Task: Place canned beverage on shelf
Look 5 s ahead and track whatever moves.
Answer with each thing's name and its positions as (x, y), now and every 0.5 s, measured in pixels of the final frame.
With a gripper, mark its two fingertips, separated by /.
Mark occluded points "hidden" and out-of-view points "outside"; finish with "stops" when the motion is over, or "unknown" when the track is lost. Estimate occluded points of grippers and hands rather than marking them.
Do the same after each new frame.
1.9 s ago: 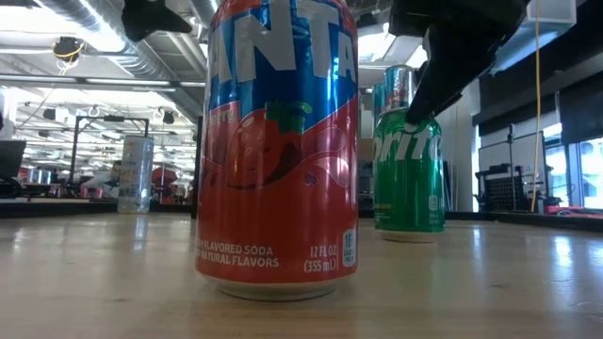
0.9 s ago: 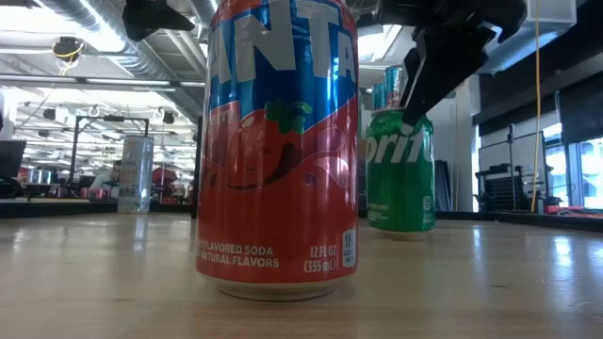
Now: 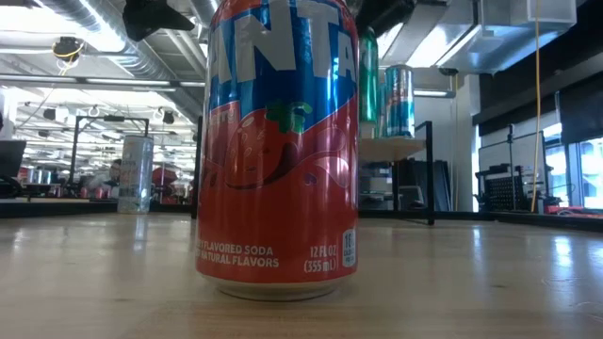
green Sprite can: (355, 83) (346, 69) (350, 93) (351, 99) (349, 104) (348, 104) (348, 105) (348, 105) (349, 105) (350, 108) (354, 120)
robot's left gripper: (194, 28)/outside (196, 25)/outside (196, 25)/outside (196, 25)/outside (196, 25)/outside (196, 26)/outside (251, 61)/(260, 29) (296, 101)/(310, 91) (315, 94)/(328, 84) (320, 86)/(333, 75) (311, 72)/(323, 60)
robot's right gripper: (358, 36)/(360, 46) (351, 38)/(357, 44) (350, 67)/(356, 71) (352, 73)/(357, 76) (341, 74)/(347, 77) (340, 74)/(346, 77) (340, 74)/(346, 77) (340, 74)/(346, 77) (342, 75)/(347, 78) stops

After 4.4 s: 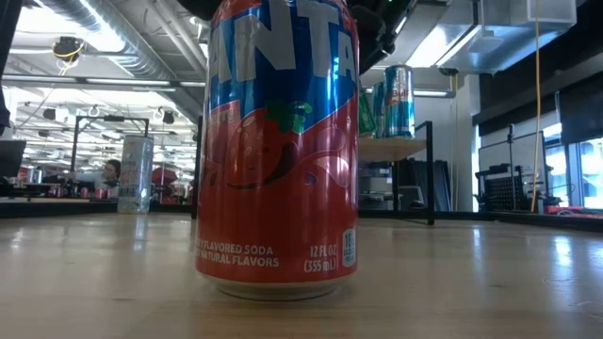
green Sprite can: (350, 105) (351, 119) (363, 124) (439, 206) (504, 208) (504, 209) (464, 195) hidden hidden hidden hidden
robot's left gripper: (319, 88)/(332, 77) (316, 67)/(328, 54) (297, 94)/(307, 82) (280, 65)/(287, 46) (269, 53)/(277, 31) (268, 47)/(275, 21) (269, 38)/(276, 8) (267, 6)/outside outside outside outside
robot's right gripper: (346, 76)/(351, 79) (344, 78)/(349, 82) (345, 72)/(348, 80) (398, 51)/(382, 76) outside/(522, 201) (545, 248)/(487, 243) (533, 259)/(485, 249) (465, 112)/(440, 130) outside outside outside

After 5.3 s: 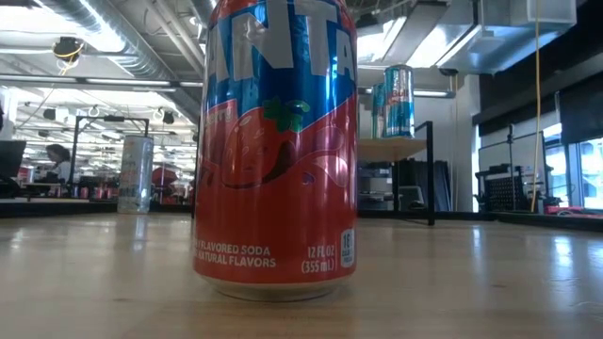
green Sprite can: hidden hidden hidden hidden (351, 66) (348, 103) stops
robot's left gripper: outside outside outside (335, 16)/outside (351, 70)/(366, 56) (351, 101)/(367, 91) (350, 103)/(365, 94) (345, 102)/(365, 91) (305, 39)/(321, 17) (257, 16)/outside (196, 7)/outside

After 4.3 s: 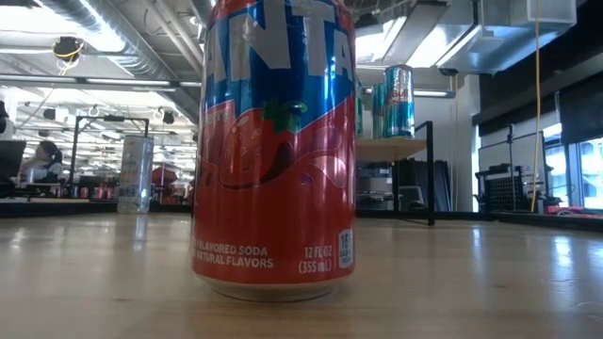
red and blue Fanta can: (275, 137) (275, 137) (274, 137) (274, 137) (273, 137) (273, 136) (271, 136) (271, 136) (271, 136) (267, 107) (259, 59)
robot's left gripper: (274, 27)/outside (215, 27)/outside outside outside outside outside outside outside outside outside outside
robot's right gripper: outside outside outside outside (272, 7)/(286, 74) (266, 3)/(280, 72) outside/(265, 6) outside/(280, 5) outside/(290, 24) (279, 26)/(298, 107) (256, 55)/(278, 109)

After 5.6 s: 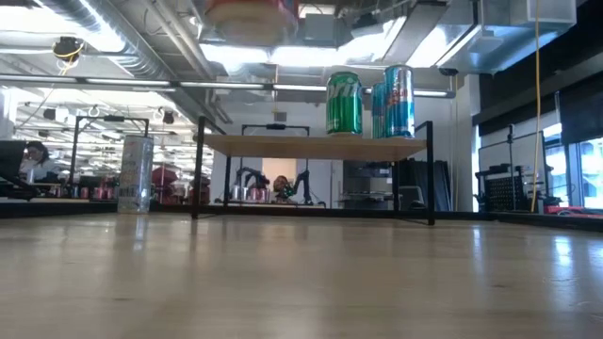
red and blue Fanta can: (251, 2) (279, 27) (297, 81) (300, 109) stops
robot's left gripper: outside outside (243, 6)/outside (248, 25)/outside (248, 26)/outside (248, 26)/outside outside outside outside stops
robot's right gripper: outside outside/(281, 6) (301, 66)/(304, 72) (298, 96)/(300, 103) (298, 97)/(300, 106) (300, 77)/(303, 87) outside/(322, 22) outside outside outside outside

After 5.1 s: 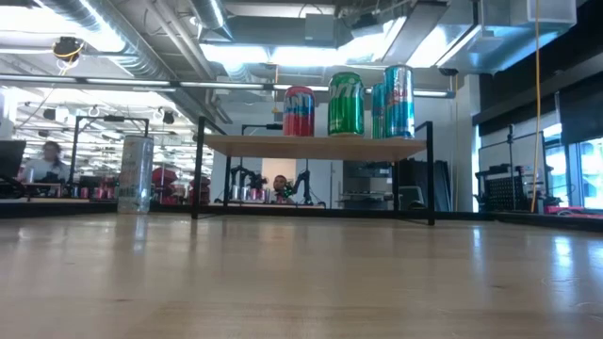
red and blue Fanta can: hidden hidden hidden (387, 144) (384, 150) (378, 160) (372, 169) (371, 171) (369, 170) (382, 77) (305, 70)
robot's left gripper: outside outside outside outside outside outside (309, 29)/outside (361, 112)/(390, 75) (359, 159)/(390, 134) (372, 75)/(395, 37) (305, 57)/(319, 38)
robot's right gripper: outside outside outside (405, 89)/(431, 113) (379, 146)/(406, 157) (370, 135)/(400, 153) (515, 4)/(496, 46) outside outside outside/(590, 113) outside/(588, 110)

